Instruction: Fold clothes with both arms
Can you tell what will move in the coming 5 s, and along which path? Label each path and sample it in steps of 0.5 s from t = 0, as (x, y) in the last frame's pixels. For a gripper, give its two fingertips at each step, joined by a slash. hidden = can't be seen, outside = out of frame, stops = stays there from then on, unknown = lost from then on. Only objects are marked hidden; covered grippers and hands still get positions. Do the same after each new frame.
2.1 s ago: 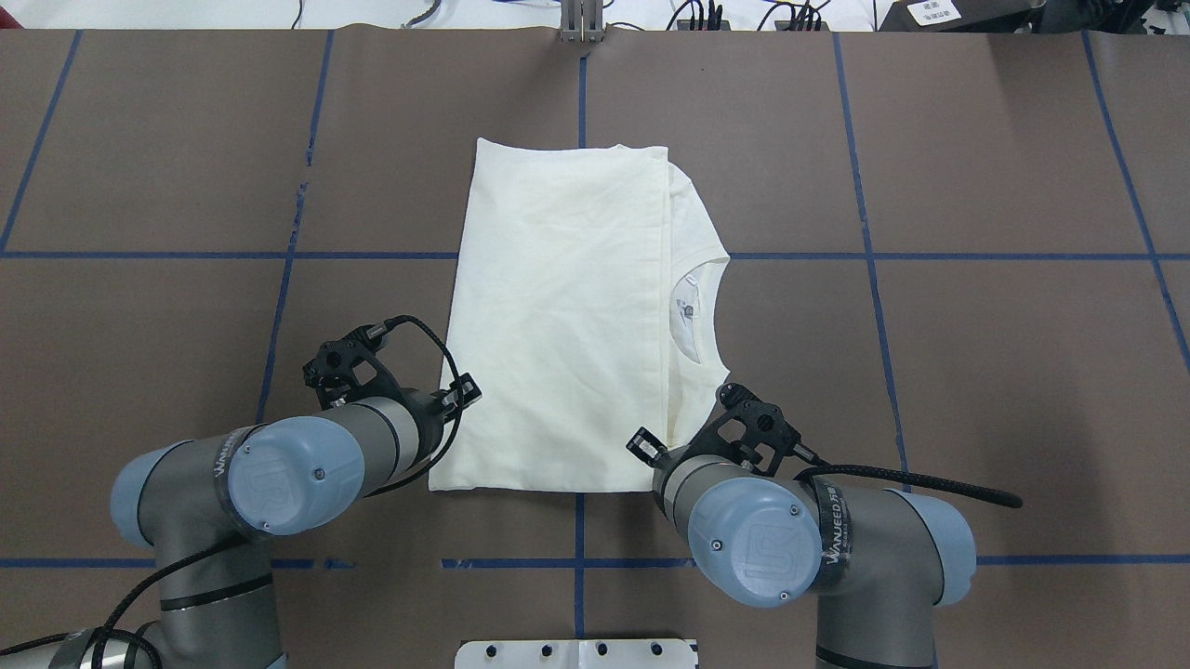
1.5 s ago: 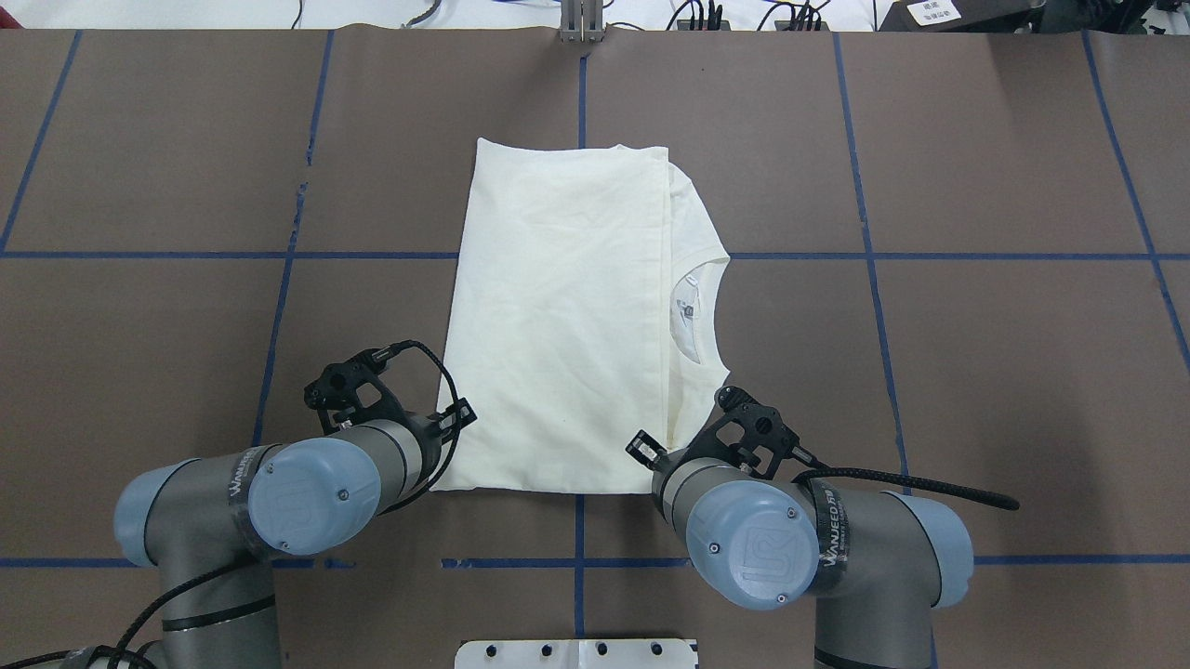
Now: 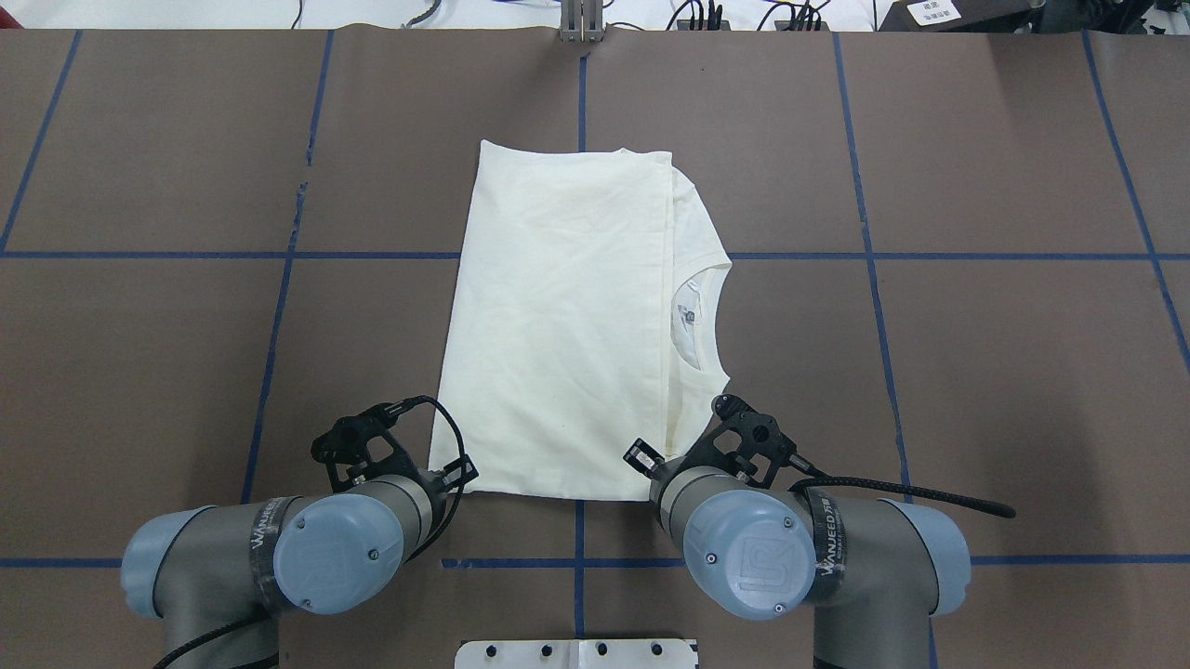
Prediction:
white t-shirt: (578, 325) (578, 327) (579, 357) (580, 426) (571, 411) (572, 383) (571, 365) (568, 348) (567, 342) stops
robot's left gripper: (430, 485)/(448, 475) (438, 480)/(439, 479) (450, 523)/(451, 523) (470, 629)/(471, 628) (463, 514)/(464, 513) (430, 396)/(431, 395) (437, 342)/(438, 341) (439, 290)/(439, 289) (429, 277)/(445, 271) (405, 309)/(406, 308) (438, 342)/(439, 342)
robot's right gripper: (663, 473)/(663, 473) (664, 473)/(664, 473) (673, 484)/(673, 485) (714, 554)/(714, 554) (696, 451)/(696, 452) (668, 356)/(669, 356) (636, 300)/(636, 300) (624, 273)/(624, 274) stops

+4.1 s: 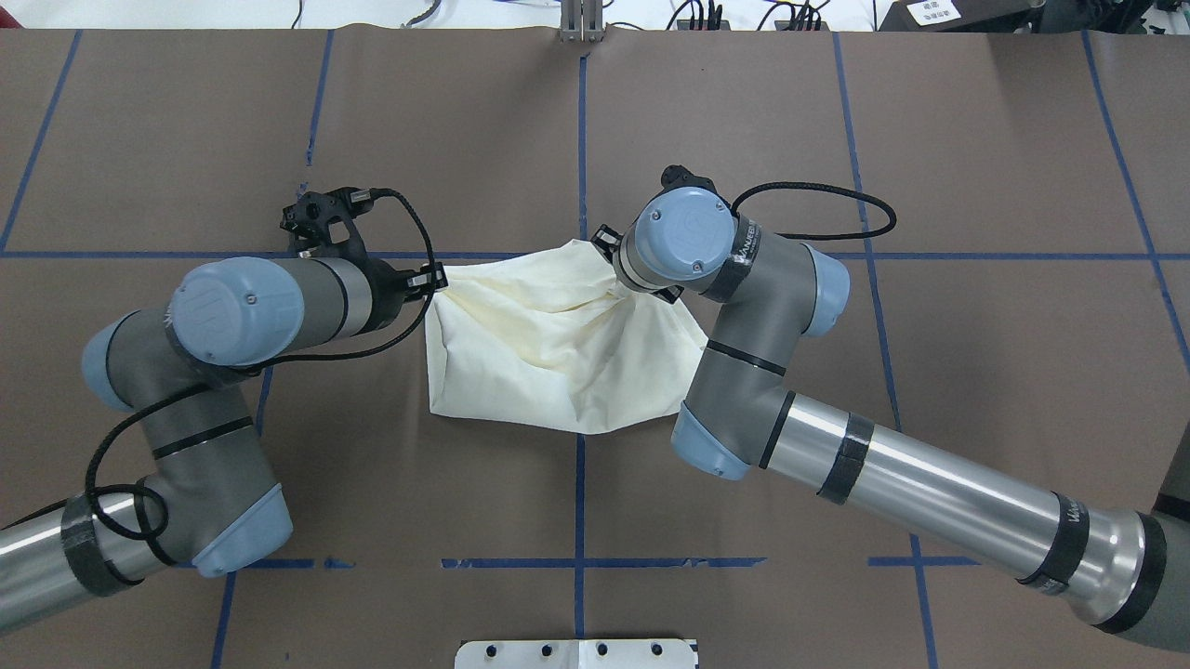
robot's left gripper: (419, 286)/(438, 280) (410, 317)/(410, 317) (444, 350)/(445, 350) (463, 396)/(463, 396) (460, 429)/(460, 429) (459, 455)/(459, 455) (456, 470)/(457, 470) (508, 446)/(508, 446) (493, 413)/(493, 413) (470, 393)/(470, 393) (445, 395)/(445, 395)

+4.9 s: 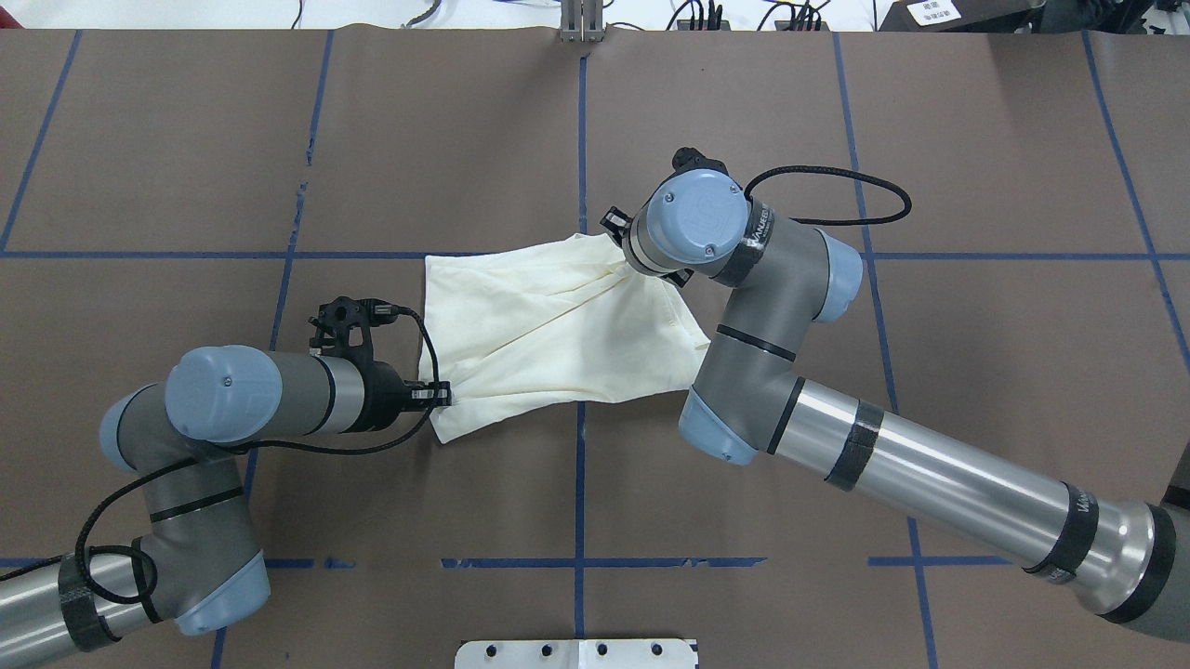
robot's left gripper: (449, 395)/(450, 395) (432, 388)/(432, 388) (403, 361)/(405, 361) (283, 322)/(302, 323) (91, 269)/(116, 278) outside outside outside outside outside outside
robot's right gripper: (635, 257)/(635, 257) (641, 254)/(641, 254) (640, 242)/(654, 252) (706, 211)/(760, 246) (898, 198)/(968, 224) (1116, 223)/outside outside outside stops

